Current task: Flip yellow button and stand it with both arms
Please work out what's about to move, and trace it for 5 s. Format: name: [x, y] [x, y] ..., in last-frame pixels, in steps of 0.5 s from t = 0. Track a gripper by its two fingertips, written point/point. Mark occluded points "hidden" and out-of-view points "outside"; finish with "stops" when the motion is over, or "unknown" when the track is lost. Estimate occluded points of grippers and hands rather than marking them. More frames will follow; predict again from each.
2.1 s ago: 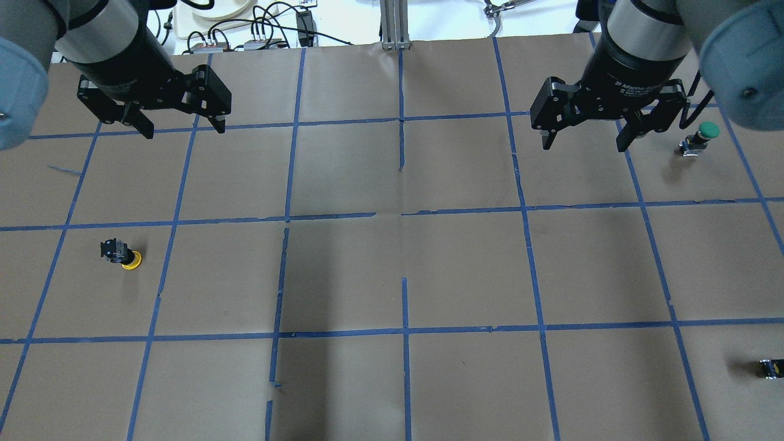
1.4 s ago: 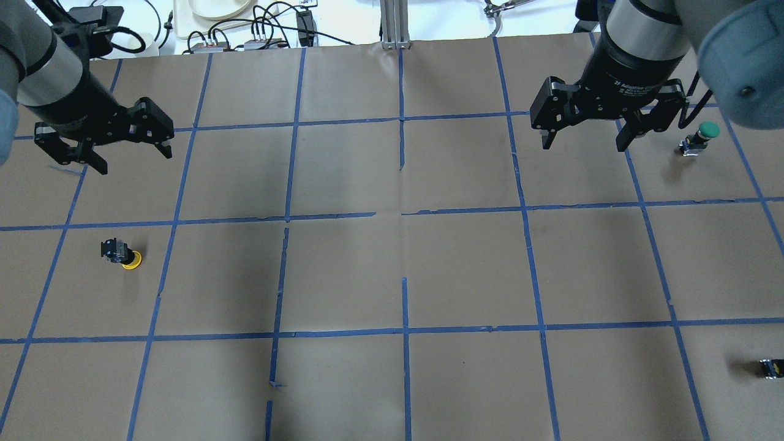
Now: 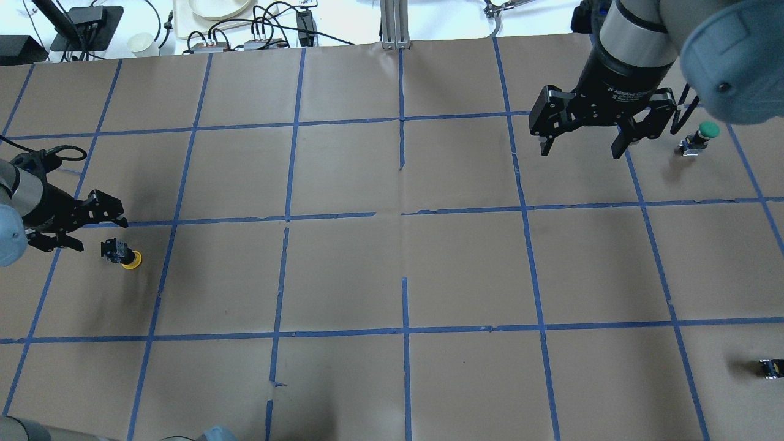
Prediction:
yellow push button: [120, 255] [120, 255] [120, 255] [122, 250] [186, 231] [254, 210] [327, 187] [409, 148] [429, 130] [440, 125] [450, 122]
robot's left gripper: [83, 247]/[124, 225] [91, 255]/[131, 233] [105, 262]/[133, 246] [111, 256]/[125, 248] [143, 240]/[154, 228] [243, 210]/[249, 193] [347, 184]/[347, 165] [403, 150]/[400, 131] [420, 131]/[415, 113] [432, 126]/[426, 107] [441, 125]/[435, 105]
robot's right gripper: [546, 152]/[612, 154] [544, 154]/[609, 156] [541, 151]/[604, 153] [541, 150]/[604, 153] [515, 139]/[572, 164] [496, 118]/[539, 162] [486, 96]/[519, 151] [482, 83]/[505, 142] [472, 98]/[492, 157] [463, 98]/[481, 156] [453, 95]/[471, 154]

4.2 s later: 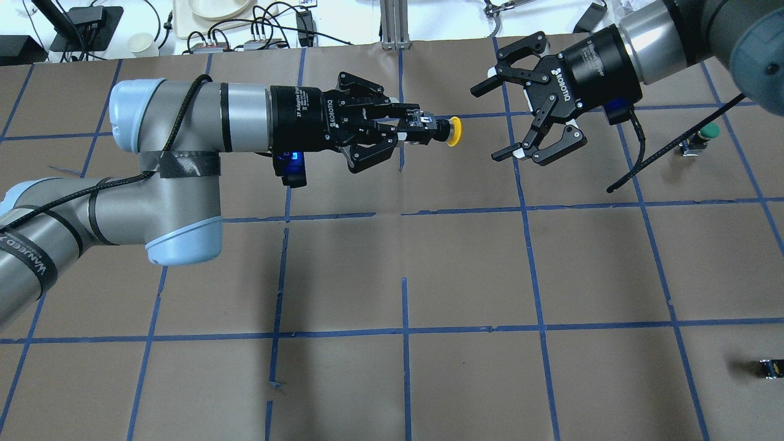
yellow push button: [434, 129] [445, 123] [452, 122] [453, 123] [453, 121] [451, 119] [450, 118] [480, 118] [545, 141] [623, 170] [693, 176]
robot's left gripper: [426, 131]/[421, 112] [435, 124]/[429, 104] [443, 126]/[437, 106] [444, 125]/[438, 105] [444, 126]/[438, 106] [444, 126]/[437, 107] [442, 136]/[431, 97] [435, 134]/[418, 78] [424, 122]/[408, 66] [416, 131]/[406, 72] [403, 162]/[407, 105]
robot's right gripper: [469, 97]/[488, 156] [461, 98]/[479, 156] [449, 89]/[465, 149] [454, 93]/[471, 151] [455, 100]/[468, 148] [453, 112]/[462, 140] [454, 112]/[461, 139] [487, 101]/[494, 128] [545, 128]/[563, 150] [604, 154]/[626, 156] [686, 166]/[696, 153]

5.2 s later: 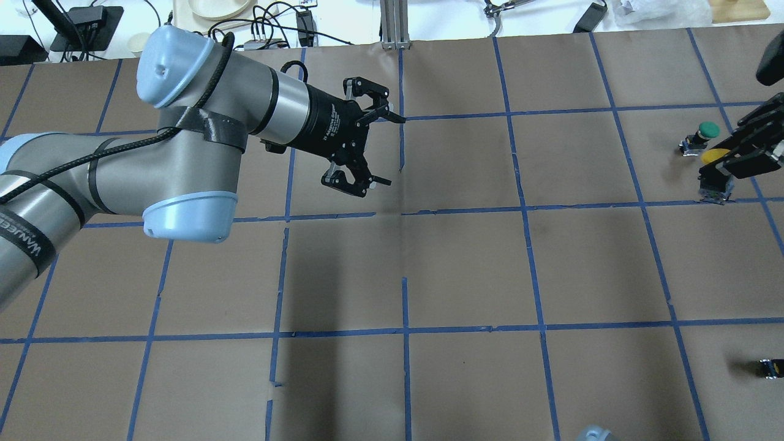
yellow push button: [715, 175] [734, 195] [737, 211] [735, 224] [732, 237] [733, 242] [729, 249] stops
robot's left gripper: [389, 177]/[400, 122] [331, 207]/[361, 157] [278, 207]/[326, 168] [239, 186]/[297, 165] [190, 177]/[249, 163] [164, 183]/[224, 168] stops
robot's right gripper: [705, 173]/[712, 157] [731, 194]/[732, 174] [740, 215]/[737, 194] [748, 236]/[744, 215] [738, 245]/[733, 225] [738, 249]/[733, 229] [744, 256]/[737, 226] [764, 254]/[755, 210] [773, 221]/[781, 184] [696, 168]/[733, 156] [636, 146]/[688, 152]

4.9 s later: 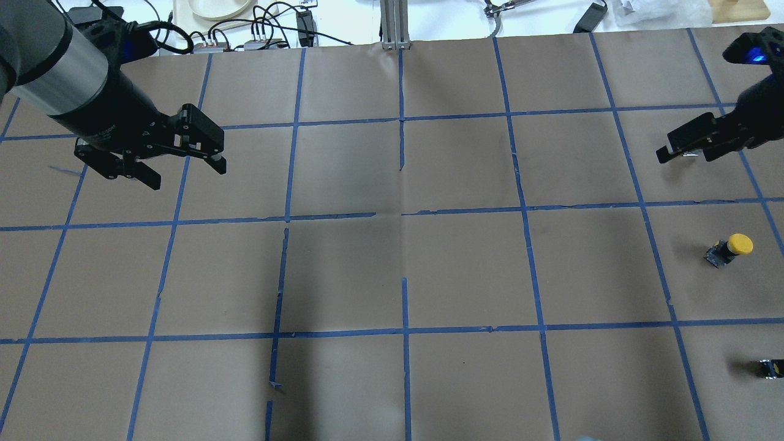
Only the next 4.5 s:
robot's right gripper: [647, 150]/[696, 153] [581, 143]/[640, 154] [534, 149]/[599, 152] [545, 149]/[621, 152] [557, 178]/[634, 182] [580, 172]/[655, 181] [581, 157]/[655, 162] [562, 145]/[633, 149] stops

